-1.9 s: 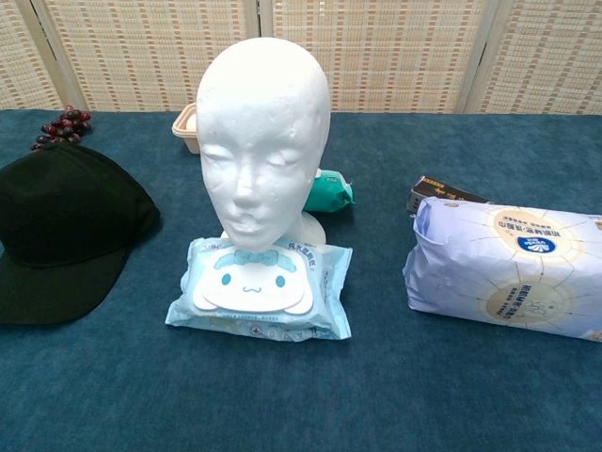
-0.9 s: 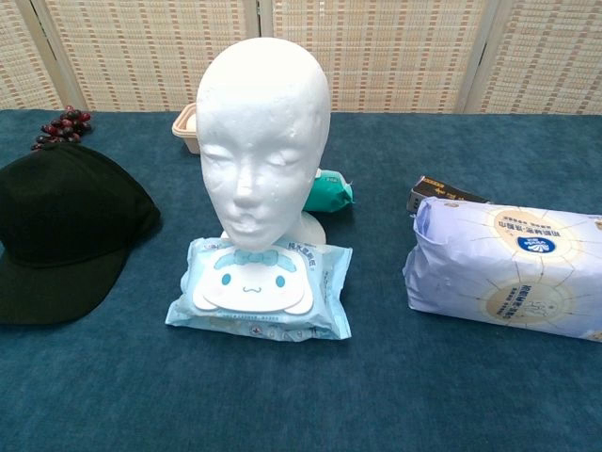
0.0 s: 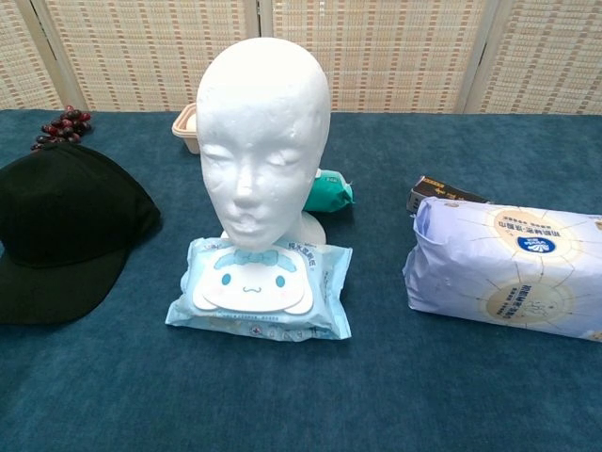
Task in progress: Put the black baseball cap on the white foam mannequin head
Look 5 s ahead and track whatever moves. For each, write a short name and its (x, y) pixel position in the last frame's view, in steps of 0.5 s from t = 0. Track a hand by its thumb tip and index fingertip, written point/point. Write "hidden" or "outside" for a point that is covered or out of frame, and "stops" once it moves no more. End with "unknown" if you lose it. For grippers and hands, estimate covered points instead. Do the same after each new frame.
black baseball cap: (61, 229) (61, 229) (61, 229) (61, 229) (61, 229) (63, 224) (66, 216) (70, 205) (74, 194) (78, 181) (78, 172)
five-fingered robot hand: outside (0, 350)/(0, 307) (15, 348)/(1, 316) (20, 341)/(5, 312) (22, 335)/(6, 307) (22, 325)/(7, 296) (24, 311)/(18, 276) (30, 292)/(30, 250) (35, 272)/(24, 240) (38, 251)/(23, 224) (36, 235)/(21, 215)

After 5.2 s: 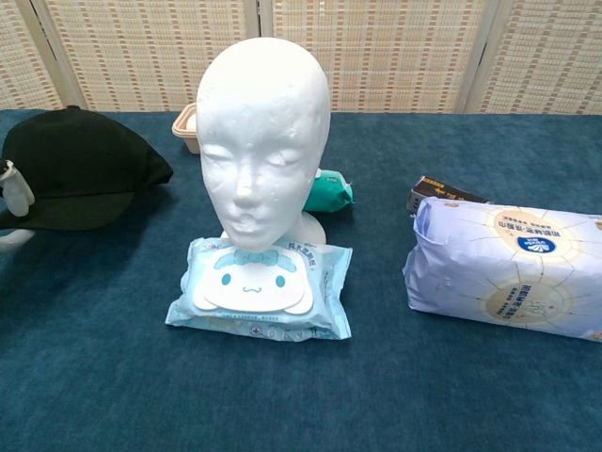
black baseball cap: (78, 169) (78, 170) (64, 164) (49, 156) (43, 155) (40, 145) (35, 112) (33, 61) (77, 16) (134, 1) (188, 0)
five-fingered robot hand: (34, 231)/(21, 215) (34, 232)/(24, 221) (23, 218)/(9, 211) outside outside outside outside outside outside outside outside

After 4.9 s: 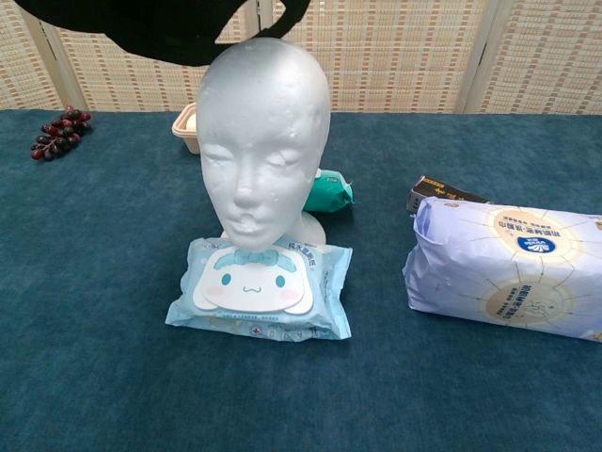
black baseball cap: (179, 0) (226, 2) (247, 11) (259, 27) (264, 44) (268, 69) (266, 94) (261, 108) (258, 118) (259, 126) (260, 127)
five-fingered robot hand: outside outside (191, 0)/(167, 0) (227, 50)/(210, 30) (245, 101)/(231, 84) (258, 145)/(246, 132) (251, 181)/(238, 171) (234, 200)/(222, 193) (211, 226)/(223, 181) (189, 260)/(257, 133) (156, 275)/(227, 139)

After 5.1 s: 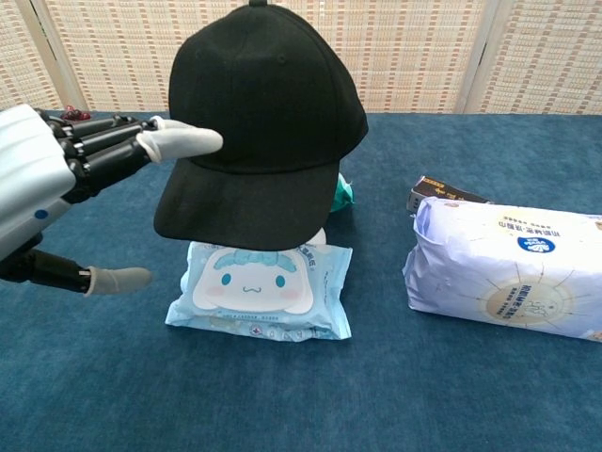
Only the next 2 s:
five-fingered robot hand: (151, 276)/(221, 141) (86, 264)/(134, 125) (29, 257)/(56, 121) (0, 252)/(3, 116) outside

